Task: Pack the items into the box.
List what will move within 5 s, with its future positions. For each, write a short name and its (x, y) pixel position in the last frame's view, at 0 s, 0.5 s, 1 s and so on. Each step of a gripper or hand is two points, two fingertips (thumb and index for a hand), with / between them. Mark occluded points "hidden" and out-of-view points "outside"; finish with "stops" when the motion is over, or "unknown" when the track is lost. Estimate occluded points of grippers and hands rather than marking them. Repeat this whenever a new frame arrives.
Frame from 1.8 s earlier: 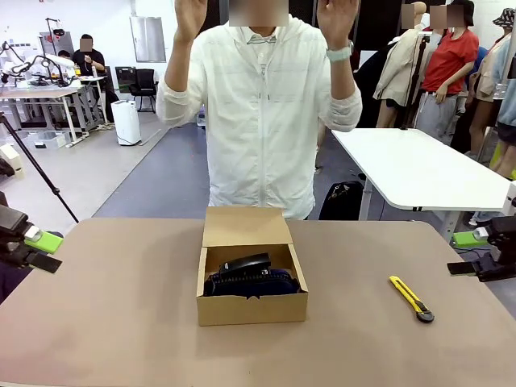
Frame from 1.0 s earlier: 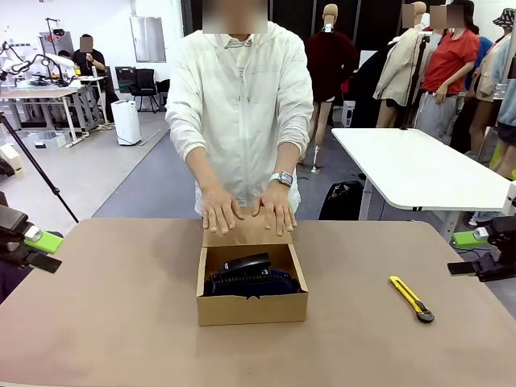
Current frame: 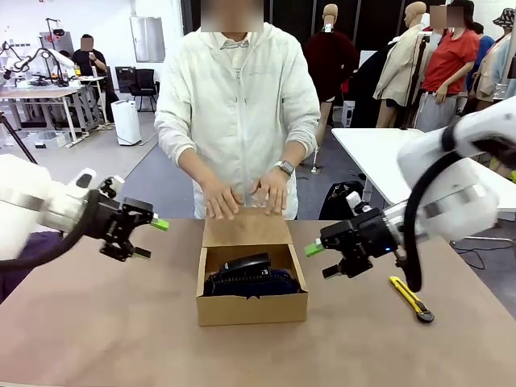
brown cardboard box with hinged lid: (252, 269) (252, 269) (252, 269) (252, 269) (252, 269) (252, 267) (252, 260) (252, 253) stops
hand on the left: (241, 203)/(237, 213) (223, 214)/(218, 225) (212, 221)/(208, 233) stops
hand on the right: (251, 192)/(260, 205) (286, 212)/(292, 223) (307, 224)/(311, 235) stops
robot's left gripper: (167, 228)/(151, 254) (177, 231)/(164, 256) (176, 223)/(163, 245) (190, 217)/(186, 240) (206, 220)/(205, 244) (209, 219)/(210, 239) (213, 221)/(214, 231) (213, 214)/(214, 224) (213, 215)/(213, 225) (213, 219)/(214, 227) (213, 222)/(214, 223)
robot's right gripper: (323, 276)/(307, 253) (320, 275)/(304, 252) (319, 259)/(303, 237) (306, 251)/(290, 227) (291, 247)/(280, 221) (284, 238)/(278, 215) (280, 235)/(277, 221) (281, 224)/(279, 211) (285, 222)/(283, 210) (284, 221)/(282, 211) (287, 213)/(288, 207)

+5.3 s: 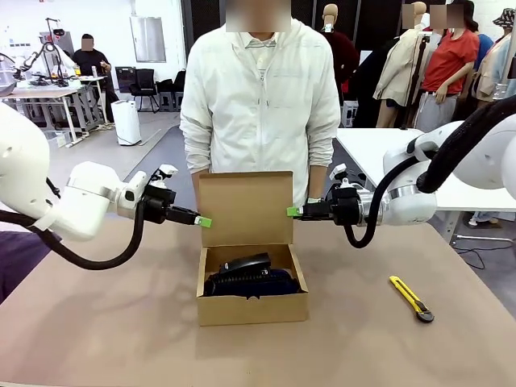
brown cardboard box with hinged lid: (252, 251) (252, 258) (252, 268) (252, 279) (252, 285) stops
robot's left gripper: (212, 225)/(214, 223) (210, 230)/(214, 225) (213, 236)/(216, 227) (210, 254)/(216, 240) (173, 265)/(180, 240) (180, 228)/(182, 204) (220, 248)/(224, 223) (219, 269)/(222, 243) (216, 280)/(220, 256) (213, 277)/(217, 252) (197, 243)/(200, 219)
robot's right gripper: (286, 215)/(287, 211) (278, 217)/(279, 217) (280, 230)/(282, 233) (285, 236)/(288, 242) (319, 239)/(326, 246) (308, 209)/(312, 213) (274, 223)/(278, 232) (281, 248)/(282, 262) (280, 254)/(280, 269) (281, 253)/(281, 268) (296, 231)/(298, 236)

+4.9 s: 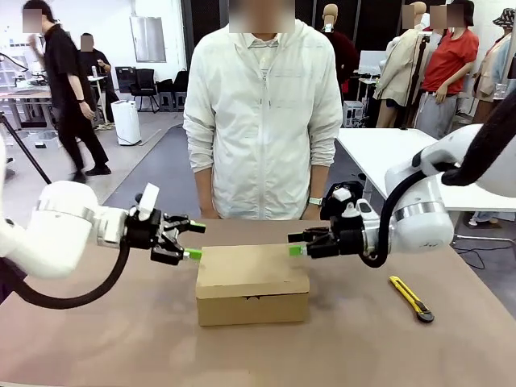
hand on the left: (220, 223)/(214, 235) (224, 222)/(218, 234) (238, 216)/(232, 223) (234, 237)/(228, 245) (230, 257)/(225, 267) (227, 275)/(222, 286) (223, 281)/(219, 290) (222, 278)/(217, 290) (224, 260)/(219, 273) (224, 238)/(220, 250) (216, 231)/(212, 242)
hand on the right: (301, 223)/(306, 235) (302, 223)/(307, 235) (295, 213)/(298, 222) (285, 235)/(287, 245) (274, 257)/(277, 268) (266, 276)/(270, 289) (267, 282)/(274, 292) (267, 276)/(277, 291) (270, 258)/(278, 277) (276, 239)/(282, 258) (285, 232)/(290, 248)
robot's left gripper: (201, 251)/(205, 226) (131, 228)/(149, 223) (72, 218)/(95, 241) (72, 216)/(98, 234) stops
robot's right gripper: (290, 237)/(291, 245) (358, 235)/(365, 215) (419, 232)/(428, 200) stops

